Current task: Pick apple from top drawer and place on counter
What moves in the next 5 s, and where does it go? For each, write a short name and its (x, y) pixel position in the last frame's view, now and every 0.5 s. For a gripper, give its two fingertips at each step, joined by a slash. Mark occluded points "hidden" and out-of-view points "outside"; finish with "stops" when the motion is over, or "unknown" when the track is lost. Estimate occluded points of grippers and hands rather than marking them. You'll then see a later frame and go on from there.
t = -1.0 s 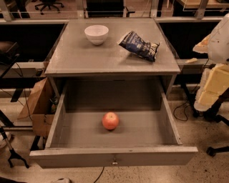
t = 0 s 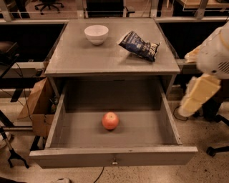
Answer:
robot gripper: (182, 113)/(186, 57) (145, 126)/(156, 81) (119, 130)/(135, 92) (103, 128)/(123, 96) (103, 124)/(124, 93) (104, 124)/(122, 92) (105, 128)/(121, 95) (104, 132)/(119, 99) (98, 134)/(112, 103) (98, 132)/(111, 104) (97, 129)/(109, 106)

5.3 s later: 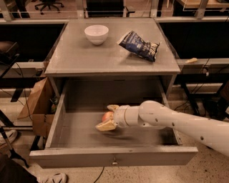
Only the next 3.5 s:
red apple: (110, 120) (112, 115) (114, 101) (114, 83) (115, 64) (110, 61) (105, 58) (103, 56)
robot gripper: (97, 128)/(108, 107) (100, 121)/(109, 103) (101, 106)/(110, 89) (101, 87)/(109, 70) (101, 68)/(109, 51) (97, 63)/(106, 48) (93, 58)/(102, 46) (90, 55)/(100, 44)

